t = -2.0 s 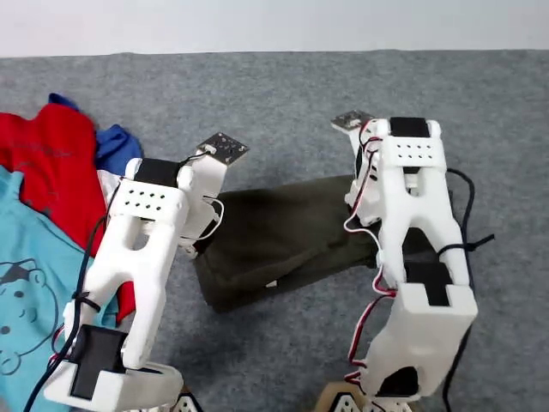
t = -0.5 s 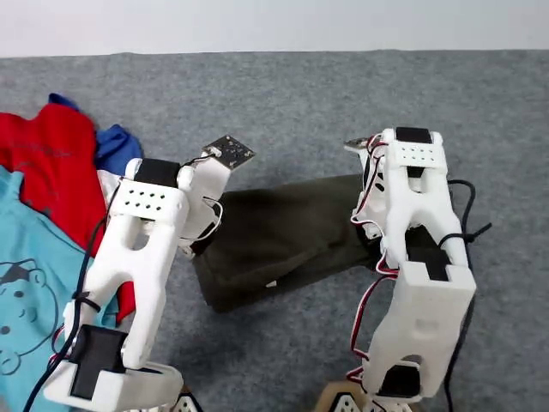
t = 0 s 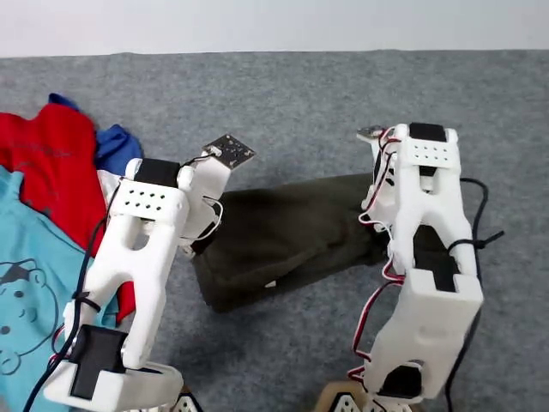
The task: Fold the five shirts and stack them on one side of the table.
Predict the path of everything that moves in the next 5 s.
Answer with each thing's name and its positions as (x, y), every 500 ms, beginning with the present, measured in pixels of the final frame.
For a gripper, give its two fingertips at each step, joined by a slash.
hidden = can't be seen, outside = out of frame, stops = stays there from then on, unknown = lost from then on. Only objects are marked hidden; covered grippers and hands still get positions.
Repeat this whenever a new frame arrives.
left gripper: (193, 256)/(200, 251) (193, 256)/(200, 251) (194, 263)/(201, 257) (194, 263)/(201, 257) (193, 262)/(200, 256) (193, 262)/(200, 256) (193, 262)/(200, 256) (184, 260)/(191, 254) (139, 249)/(147, 245) (93, 238)/(103, 237) (56, 239)/(66, 238)
right gripper: (388, 250)/(395, 246) (375, 226)/(383, 222) (360, 228)/(368, 225) (349, 221)/(357, 218) (344, 237)/(352, 233) (353, 224)/(361, 221) (359, 226)/(367, 223) (364, 227)/(372, 223) (341, 222)/(349, 219) (318, 218)/(327, 215) (295, 218)/(303, 214)

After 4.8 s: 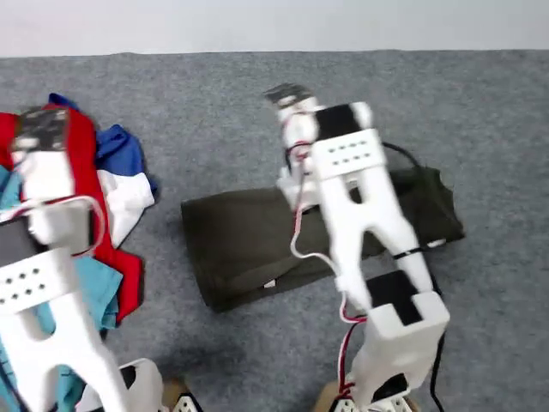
left gripper: (66, 232)/(76, 232) (41, 250)/(51, 248) stops
right gripper: (305, 215)/(313, 212) (280, 222)/(289, 218) (394, 207)/(402, 206) (427, 228)/(436, 228) (437, 238)/(446, 238) (431, 230)/(440, 230) (418, 232)/(426, 231) (394, 210)/(403, 209) (376, 227)/(384, 225) (360, 235)/(368, 231) (358, 217)/(366, 214)

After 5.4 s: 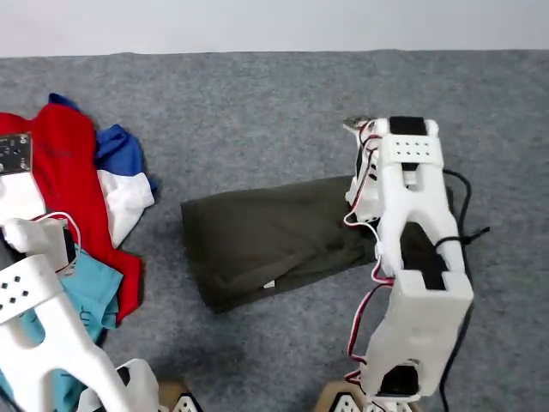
dark olive shirt: (312, 233) (312, 233) (312, 233) (312, 233) (312, 233) (312, 233) (312, 233) (312, 233) (313, 233) (315, 233) (326, 230)
left gripper: (41, 251)/(51, 250) (42, 251)/(52, 250) (41, 253)/(51, 251) (32, 259)/(43, 257) (23, 272)/(33, 269) stops
right gripper: (372, 233)/(380, 230) (359, 241)/(367, 237) (307, 223)/(315, 219) (234, 244)/(244, 237) (184, 264)/(201, 250) (178, 271)/(198, 254) (185, 260)/(206, 242) (184, 262)/(202, 247) (185, 267)/(192, 259) (194, 256)/(201, 250) (228, 243)/(235, 237)

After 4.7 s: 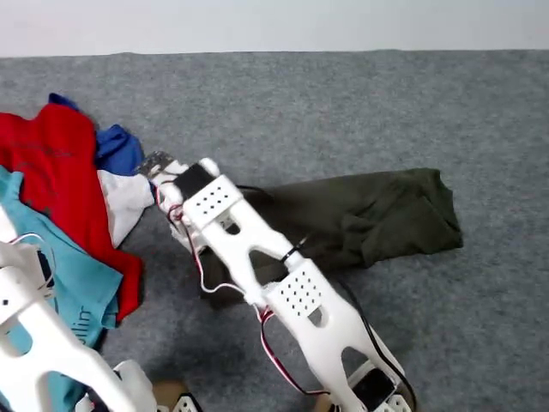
dark olive shirt: (317, 233) (333, 227) (365, 222) (380, 219) (387, 215) (393, 212) stops
right gripper: (198, 252)/(205, 246) (248, 236)/(255, 231) (345, 209)/(353, 206) (394, 202)/(402, 199) (417, 195)/(425, 193) (438, 192)/(447, 191) (441, 193)/(457, 194) (453, 197)/(468, 198) (433, 221)/(443, 221) (398, 221)/(407, 219) (363, 221)/(371, 217)

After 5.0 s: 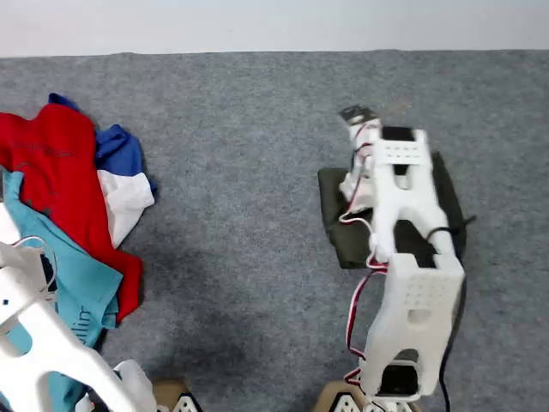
dark olive shirt: (392, 212) (390, 211) (390, 212) (390, 213) (389, 213) (389, 213) (389, 213) (389, 213) (389, 212) (403, 209) (417, 208)
left gripper: (25, 274)/(35, 270) (25, 274)/(36, 271) (26, 275)/(36, 271) (26, 275)/(36, 271) (26, 275)/(36, 271) (26, 275)/(36, 271) (30, 272)/(41, 269) (42, 265)/(53, 264) stops
right gripper: (363, 221)/(371, 217) (359, 224)/(368, 220) (360, 239)/(368, 236) (370, 237)/(379, 234) (376, 228)/(387, 228) (373, 222)/(388, 232) (369, 215)/(389, 235) (366, 214)/(393, 239) (365, 214)/(386, 233) (391, 216)/(400, 226) (411, 214)/(418, 221)

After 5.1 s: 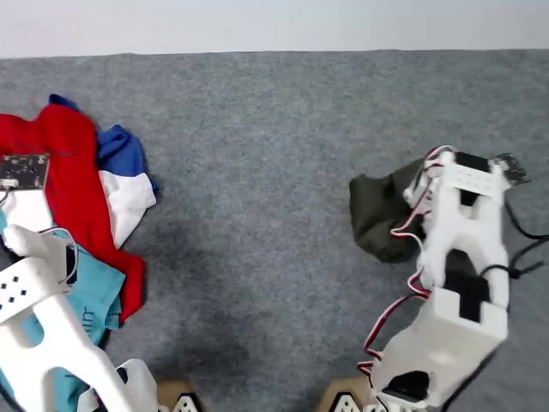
dark olive shirt: (420, 208) (487, 221) (532, 243) (544, 257) (540, 263) (536, 264) (530, 265) stops
right gripper: (414, 213)/(421, 220) (492, 222)/(498, 230) (542, 253)/(547, 261) outside (538, 221)/(545, 229) (510, 230)/(517, 237) (489, 228)/(497, 235) (503, 224)/(510, 231) (528, 250)/(535, 257) (529, 260)/(536, 267) (531, 246)/(538, 253)

